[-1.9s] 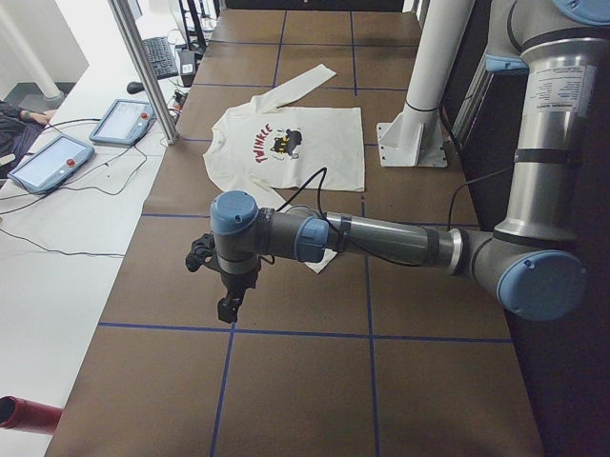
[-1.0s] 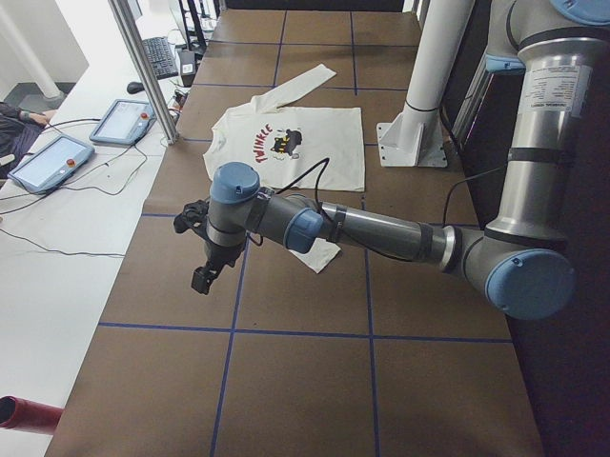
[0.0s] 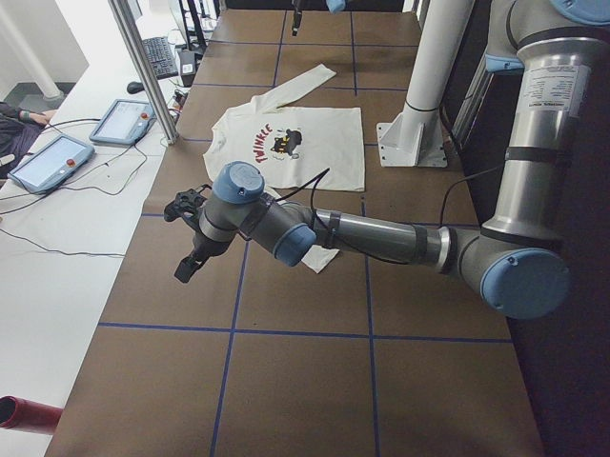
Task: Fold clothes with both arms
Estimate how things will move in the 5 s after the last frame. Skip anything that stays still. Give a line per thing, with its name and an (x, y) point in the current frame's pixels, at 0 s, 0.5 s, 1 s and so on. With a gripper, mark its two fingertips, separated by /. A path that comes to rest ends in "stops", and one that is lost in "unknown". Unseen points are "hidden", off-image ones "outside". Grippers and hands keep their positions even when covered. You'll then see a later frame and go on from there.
robot's right gripper: (294, 39)/(294, 33) (313, 59)/(313, 54) (319, 66)/(319, 61) (320, 68)/(320, 63) (320, 69)/(320, 65) (320, 67)/(320, 67) (313, 65)/(313, 65) (283, 60)/(283, 60) (255, 55)/(255, 55) (258, 108)/(258, 108) (261, 144)/(261, 144)

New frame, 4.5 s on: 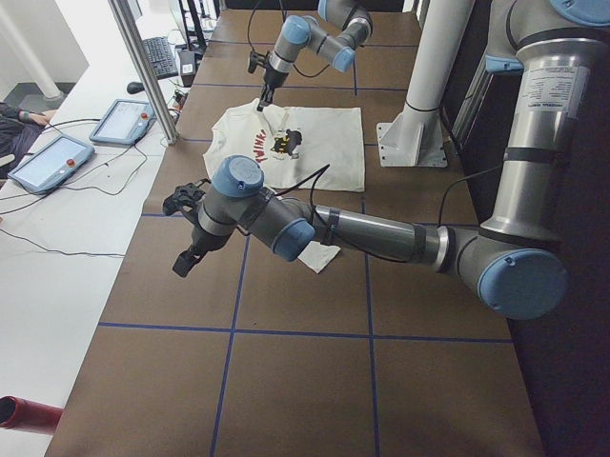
robot's left gripper: (183, 274)/(208, 250) (184, 277)/(210, 253) (184, 275)/(208, 251) (203, 249)/(224, 227) (236, 237)/(252, 215) (271, 239)/(285, 218) (301, 251)/(315, 232) (315, 257)/(330, 240) (321, 257)/(336, 241) (326, 256)/(336, 246) (331, 252)/(333, 250)
robot's right gripper: (258, 110)/(258, 110) (261, 145)/(261, 144) (254, 148)/(257, 139) (242, 125)/(246, 111) (250, 85)/(249, 74) (277, 46)/(272, 36) (302, 27)/(296, 18) (311, 21)/(305, 13) stops

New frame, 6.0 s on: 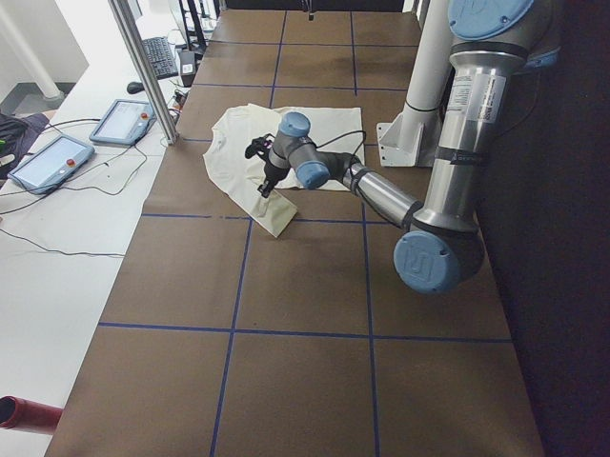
robot's left gripper: (264, 196)/(265, 196) (233, 140)/(234, 140) (249, 105)/(250, 104) (265, 108)/(265, 107) (266, 102)/(267, 100) (269, 104)/(274, 92) (252, 118)/(262, 103) (217, 150)/(234, 136) (200, 172)/(221, 159) stops
robot's right gripper: (310, 21)/(304, 13) (309, 21)/(303, 13) (308, 20)/(303, 12) (308, 20)/(303, 12) (308, 20)/(303, 12) (305, 20)/(299, 12) (288, 26)/(282, 19) (278, 57)/(273, 47) (275, 91)/(271, 77) (277, 111)/(272, 95) (277, 122)/(272, 105)

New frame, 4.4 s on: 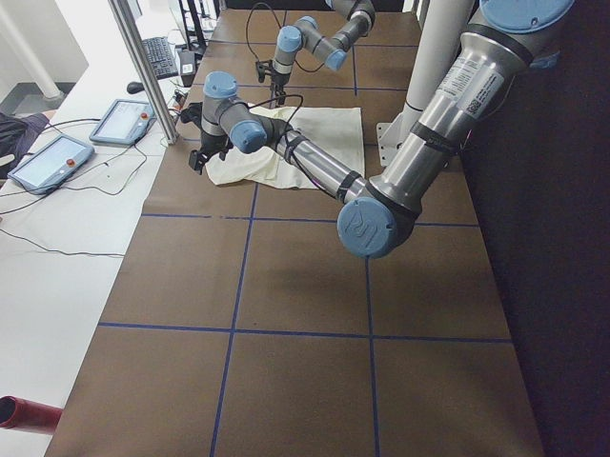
robot's left gripper: (199, 173)/(221, 161) (200, 175)/(221, 163) (201, 176)/(222, 163) (201, 175)/(222, 162) (204, 170)/(224, 156) (242, 171)/(256, 153) (289, 166)/(296, 146) (331, 171)/(331, 152) (351, 184)/(349, 173) (354, 192)/(353, 182) (359, 193)/(358, 185)
robot's right gripper: (276, 108)/(272, 92) (277, 120)/(272, 103) (276, 121)/(271, 104) (272, 112)/(267, 95) (273, 94)/(266, 79) (284, 86)/(282, 73) (313, 88)/(315, 80) (340, 88)/(344, 82) stops

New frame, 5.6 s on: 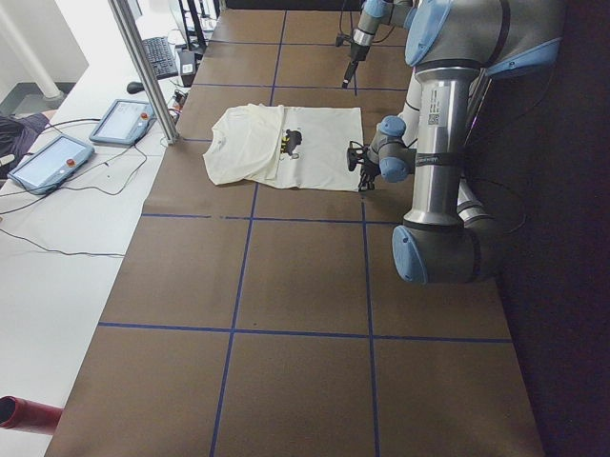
cream long-sleeve shirt: (284, 147) (284, 147) (284, 146) (284, 146) (284, 146) (284, 146) (284, 146) (284, 146) (284, 144) (284, 142) (294, 138)
robot's left gripper: (360, 191)/(360, 187) (363, 189)/(363, 189) (363, 184)/(363, 184) (361, 172)/(361, 172) (360, 169)/(360, 169) (360, 170)/(360, 169) (360, 170)/(360, 170) (360, 170)/(360, 170) (360, 170)/(360, 170) (361, 165)/(361, 165) (370, 131)/(370, 131)
robot's right gripper: (343, 88)/(347, 82) (343, 88)/(346, 82) (343, 89)/(347, 83) (346, 100)/(350, 95) (350, 106)/(353, 100) (354, 109)/(357, 103) (355, 110)/(357, 105) (356, 111)/(358, 106) (357, 110)/(358, 108) (356, 106)/(356, 106) (363, 69)/(363, 69)

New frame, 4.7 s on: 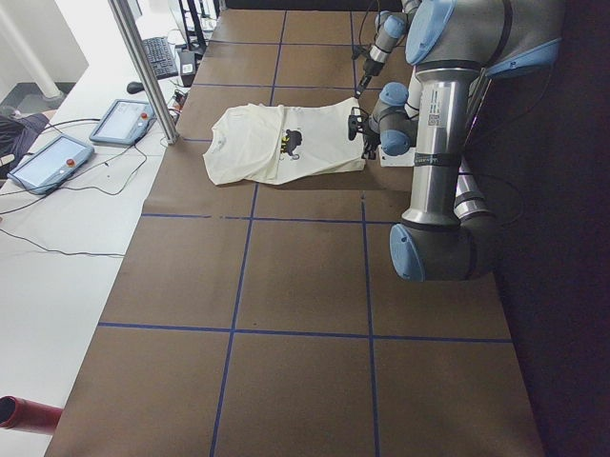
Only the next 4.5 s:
cream long-sleeve shirt: (284, 142) (299, 137) (296, 139) (290, 142) (286, 145) stops
robot's left gripper: (363, 157)/(363, 157) (372, 120)/(372, 120) (348, 115)/(348, 114) (290, 124)/(290, 124) (256, 146)/(256, 146) (239, 168)/(239, 167) (243, 175)/(243, 173) (253, 171)/(260, 157) (295, 177)/(302, 159) (309, 188)/(313, 172)
robot's right gripper: (355, 99)/(355, 99) (366, 58)/(366, 58) (350, 54)/(350, 54) (308, 62)/(308, 62) (278, 76)/(279, 76) (266, 93)/(266, 93) (267, 100)/(267, 100) (263, 95)/(267, 86) (263, 90)/(266, 79) (262, 89)/(265, 79)

